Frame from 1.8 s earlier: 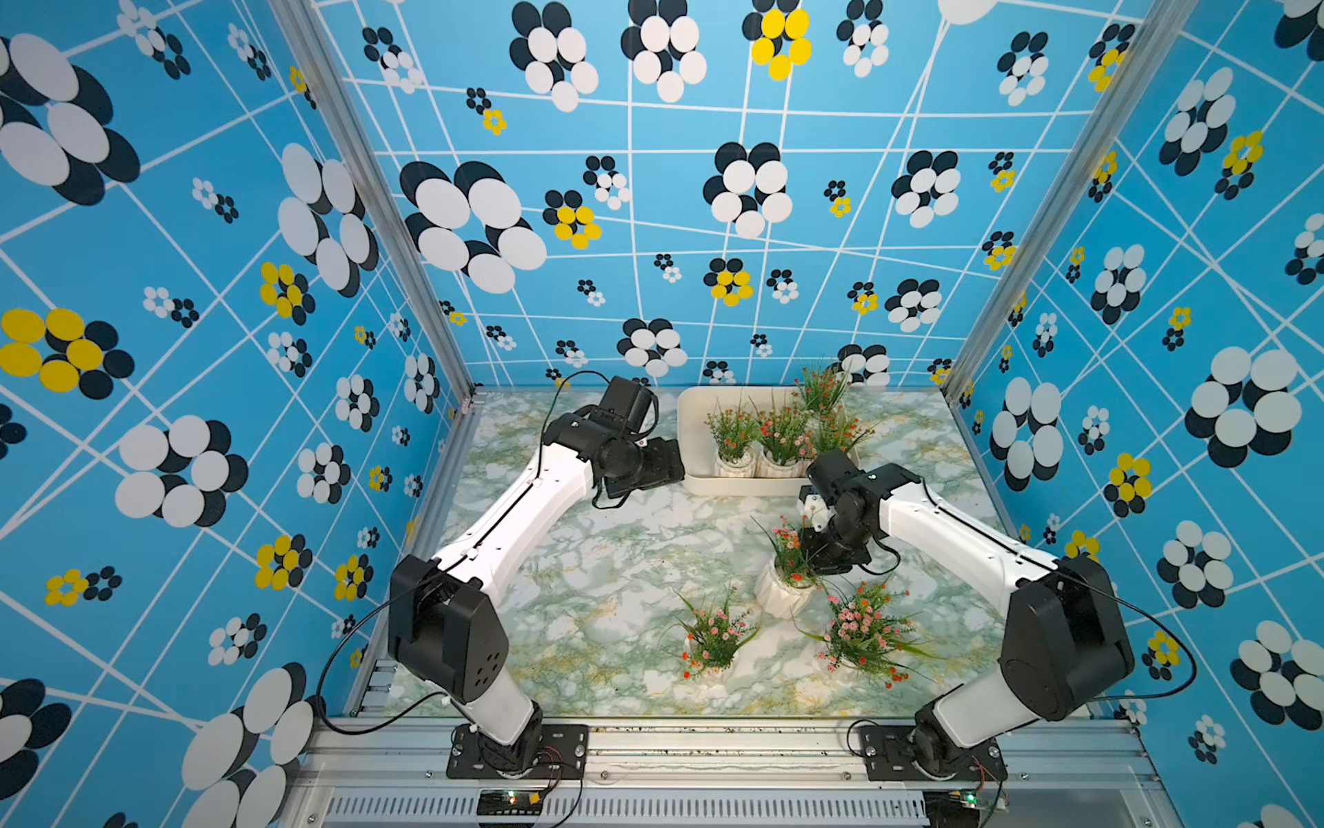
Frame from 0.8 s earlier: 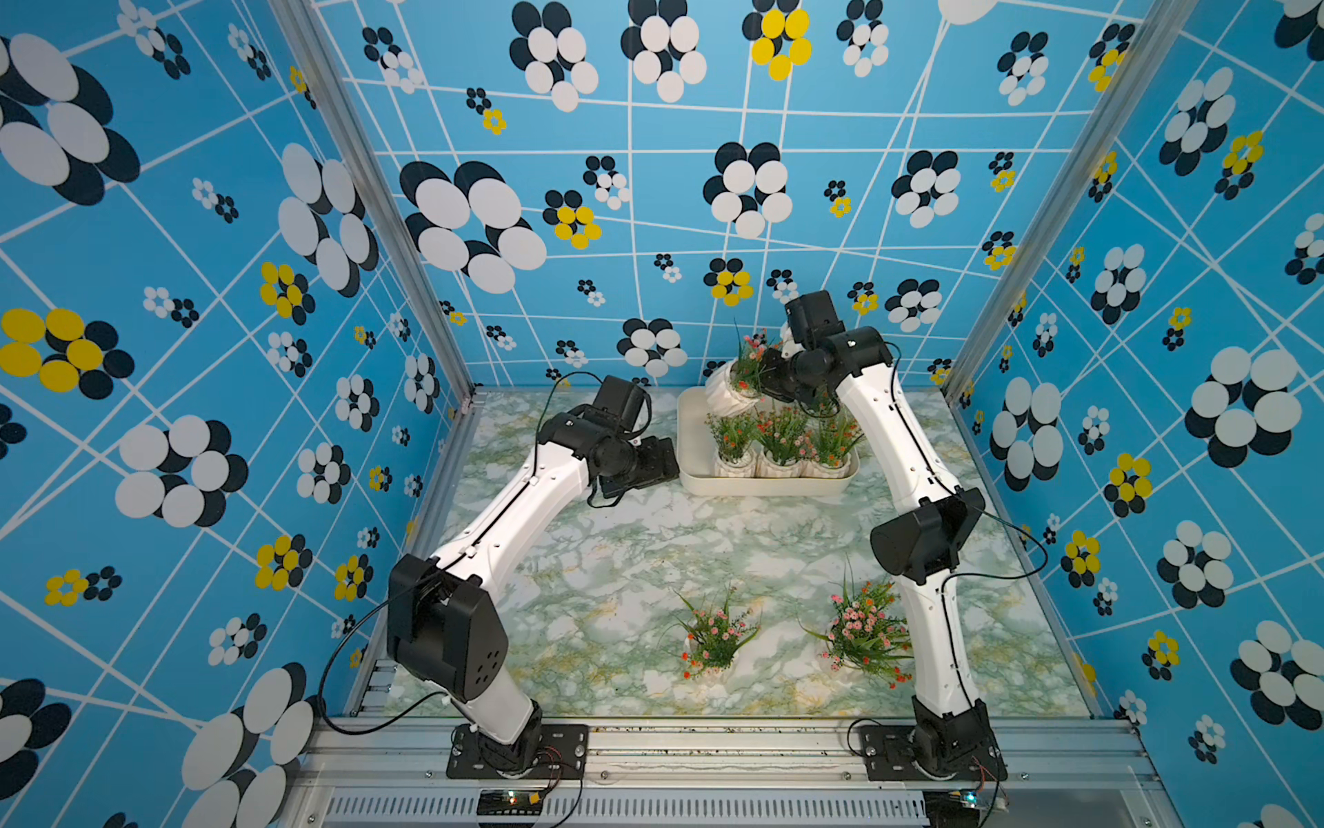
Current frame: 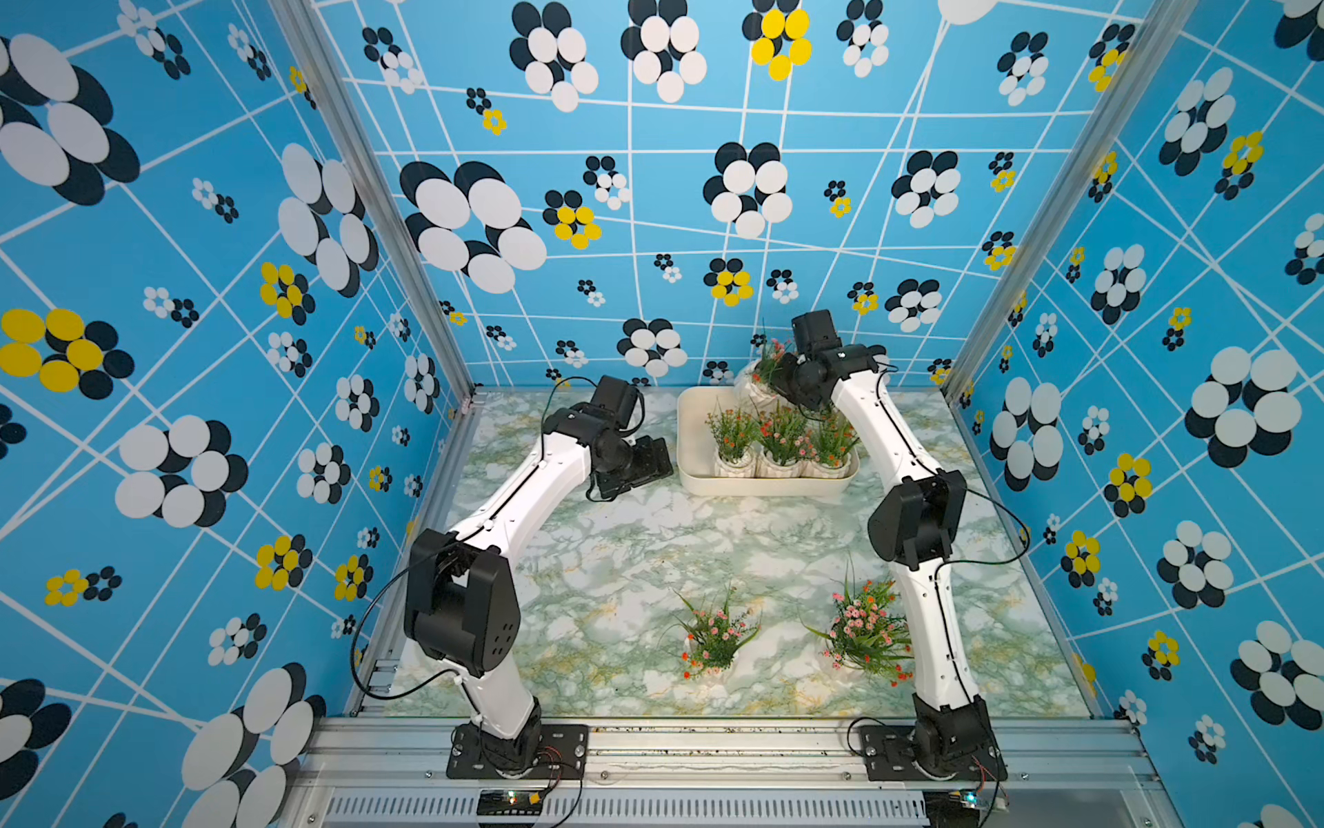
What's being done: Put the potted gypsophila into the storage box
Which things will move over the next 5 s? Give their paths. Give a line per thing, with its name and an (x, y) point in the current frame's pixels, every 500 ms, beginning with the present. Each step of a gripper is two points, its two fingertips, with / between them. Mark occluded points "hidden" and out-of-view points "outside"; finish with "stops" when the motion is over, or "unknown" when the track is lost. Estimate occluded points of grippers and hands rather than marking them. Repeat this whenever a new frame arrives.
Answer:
white potted gypsophila with red flowers: (763, 381) (773, 390) (782, 400) (779, 406) stops
robot's left gripper: (631, 484)/(670, 469) (632, 484)/(672, 469) (632, 490)/(671, 474) (631, 493)/(670, 477) (633, 496)/(671, 479) (630, 495)/(668, 477) (612, 497)/(651, 478) (581, 612)/(627, 595) (603, 660)/(650, 648) (633, 651)/(680, 640) (651, 649)/(694, 641)
robot's right gripper: (781, 386)/(783, 388) (795, 406)/(798, 407) (799, 409)/(802, 410) (796, 419)/(799, 420) (792, 417)/(797, 419) (795, 405)/(803, 409) (802, 348)/(845, 369) (842, 417)/(898, 434) (887, 518)/(947, 539) (890, 536)/(947, 561) (885, 532)/(940, 557)

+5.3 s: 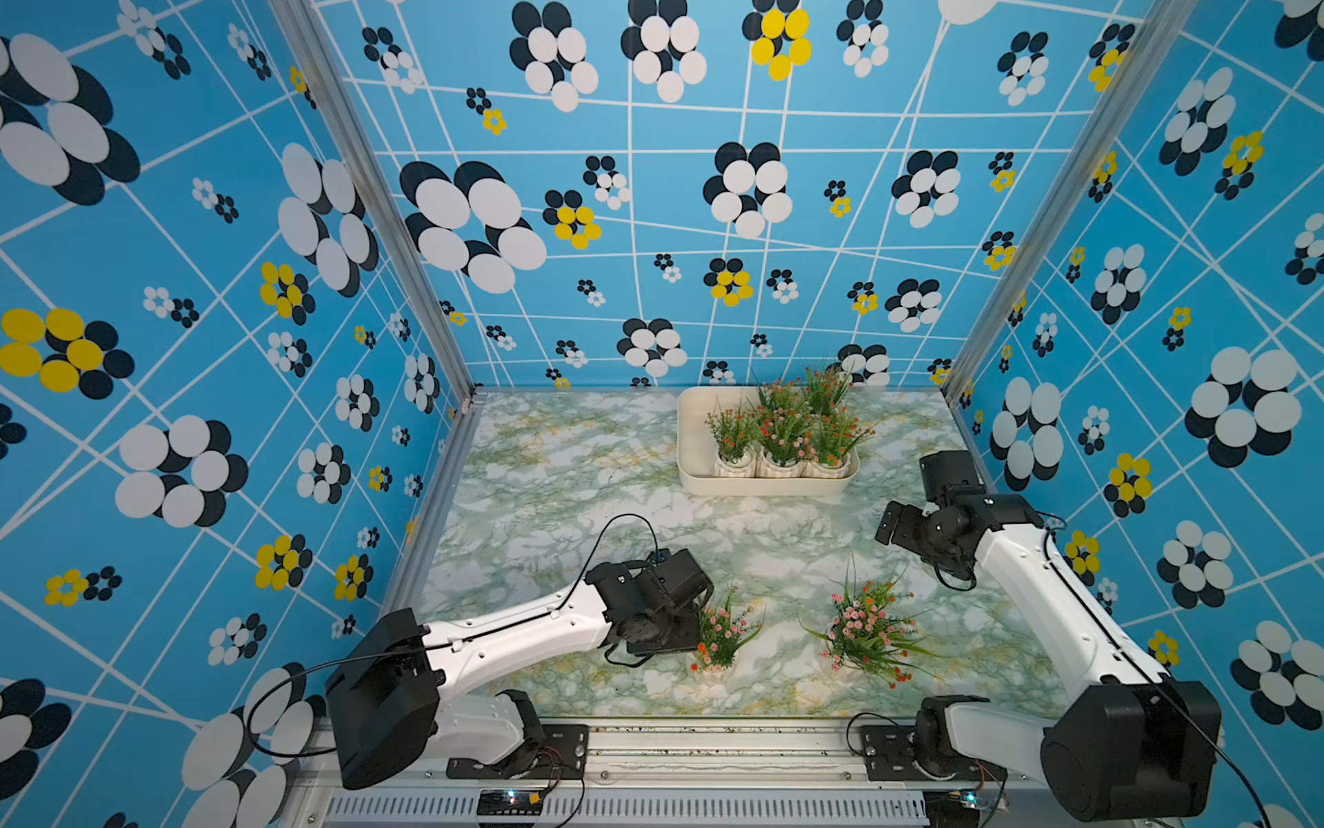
white potted gypsophila with orange flowers: (716, 640) (716, 640) (716, 633) (716, 621) (697, 484) (693, 447) (689, 410) (699, 414) (699, 426) stops
robot's left gripper: (666, 640)/(697, 635) (680, 635)/(696, 634) (689, 632)/(694, 632) (687, 617)/(691, 617) (672, 485)/(676, 484) (667, 409)/(670, 408) (668, 401)/(671, 400) (680, 407)/(683, 406) (677, 416)/(680, 416) (677, 427)/(680, 427) (677, 428)/(683, 427)
robot's right gripper: (884, 534)/(939, 559) (883, 535)/(938, 560) (881, 535)/(935, 560) (883, 535)/(936, 561) (875, 537)/(926, 562) (870, 519)/(920, 542) (866, 522)/(916, 545) (865, 524)/(915, 546) (865, 526)/(916, 548) (864, 528)/(915, 550) (872, 535)/(923, 560)

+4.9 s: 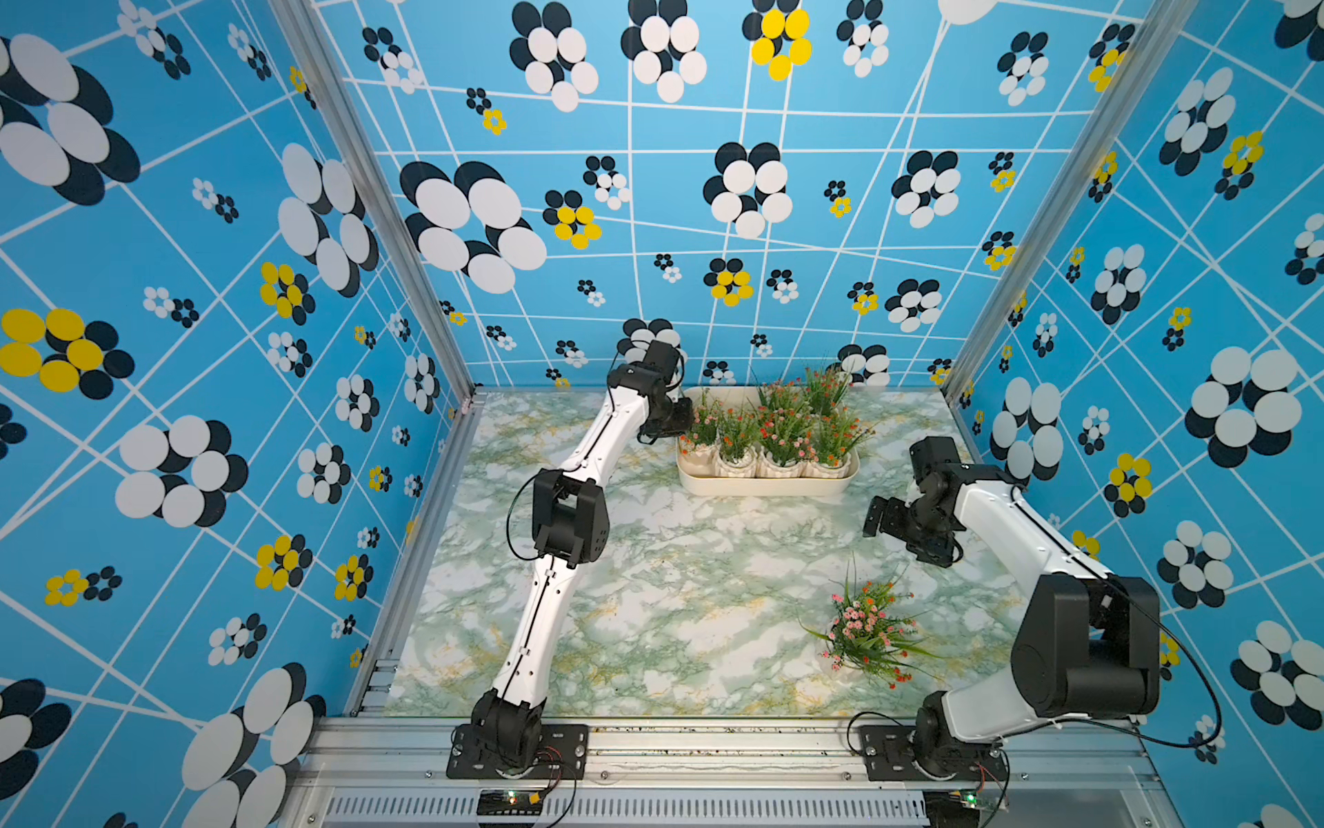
white potted gypsophila with pink flowers: (865, 631) (865, 631) (865, 631) (862, 631) (854, 631) (851, 627) (849, 617) (852, 605) (851, 599) (840, 573) (820, 528)
robot's left gripper: (678, 428)/(682, 427) (677, 428)/(689, 427) (666, 408)/(692, 406) (651, 482)/(685, 483) (639, 512)/(673, 513) stops
robot's right gripper: (866, 534)/(917, 557) (903, 544)/(957, 576) (906, 583)/(962, 612) (888, 604)/(932, 627) (873, 625)/(916, 643) (871, 627)/(904, 641) (870, 633)/(893, 642) (876, 624)/(885, 628) (875, 623)/(878, 625) (864, 595)/(867, 596) (845, 544)/(848, 545)

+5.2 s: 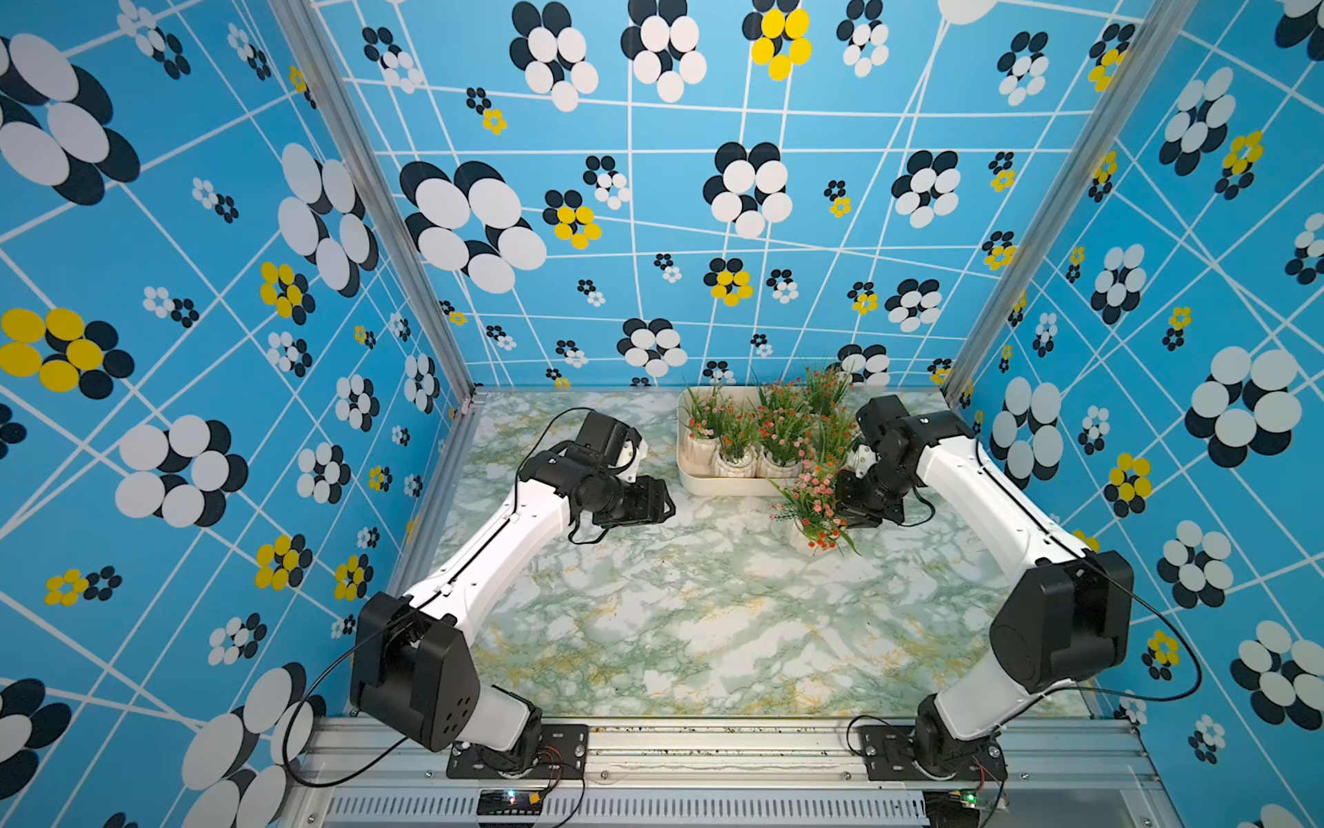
white potted gypsophila with pink flowers: (813, 511) (781, 436) (753, 389) (746, 384) (749, 392) (748, 394) stops
robot's right gripper: (838, 524)/(842, 525) (811, 449)/(814, 450) (775, 409)/(778, 410) (762, 383)/(765, 385) (762, 400)/(764, 402) (763, 406)/(765, 408) (764, 412)/(767, 414) (765, 417)/(767, 419) (758, 413)/(760, 415) (760, 416)/(762, 418) (775, 418)/(777, 420)

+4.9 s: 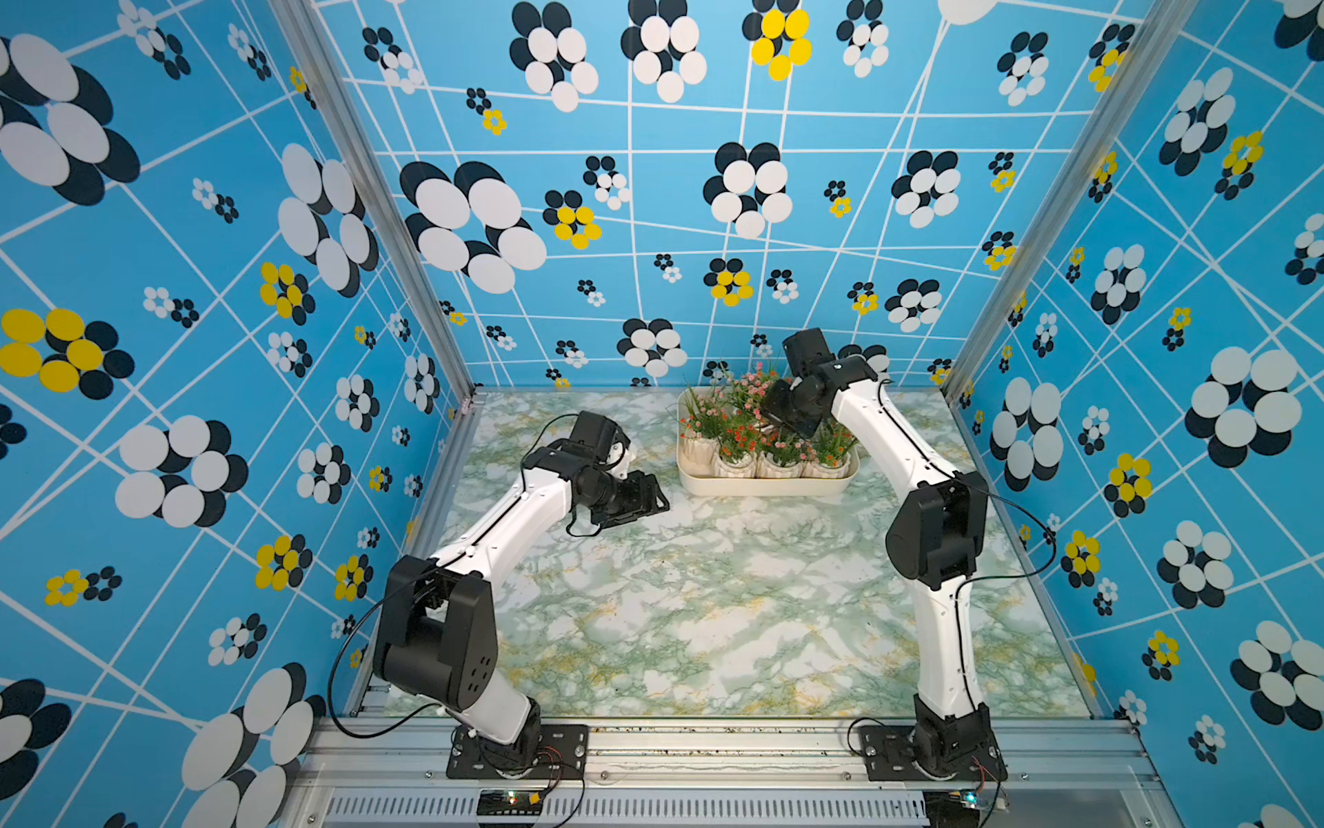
robot's right gripper: (772, 420)/(775, 422) (769, 416)/(772, 418) (768, 413)/(771, 415) (767, 408)/(769, 410) (754, 398)/(756, 400) (753, 399)/(755, 401) (767, 399)/(770, 401) (759, 393)/(762, 395) (756, 399)/(758, 401) (758, 402)/(760, 403) (771, 402)/(774, 404)

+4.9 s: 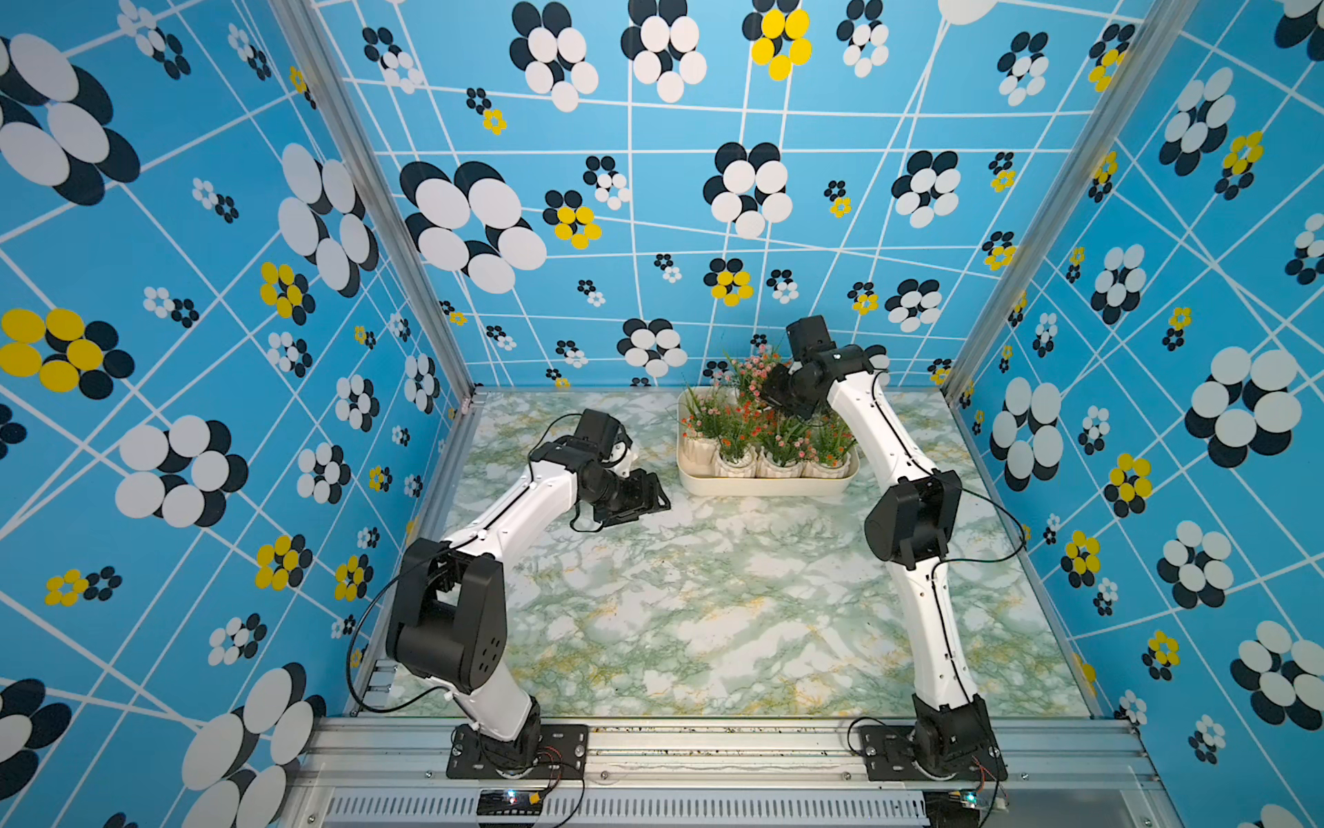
robot's left gripper: (638, 513)/(667, 503) (638, 513)/(667, 503) (638, 514)/(667, 504) (638, 515)/(668, 505) (638, 515)/(668, 505) (638, 515)/(668, 505) (637, 513)/(667, 503) (593, 490)/(638, 476) (510, 496)/(562, 480) (506, 510)/(557, 502) (510, 504)/(560, 500)
robot's right gripper: (770, 402)/(773, 404) (766, 400)/(769, 401) (755, 411)/(758, 413) (754, 415)/(757, 416) (754, 415)/(756, 417) (750, 408)/(760, 413) (757, 387)/(768, 393) (810, 359)/(859, 379) (902, 465)/(960, 487) (900, 509)/(958, 525) (874, 496)/(927, 504)

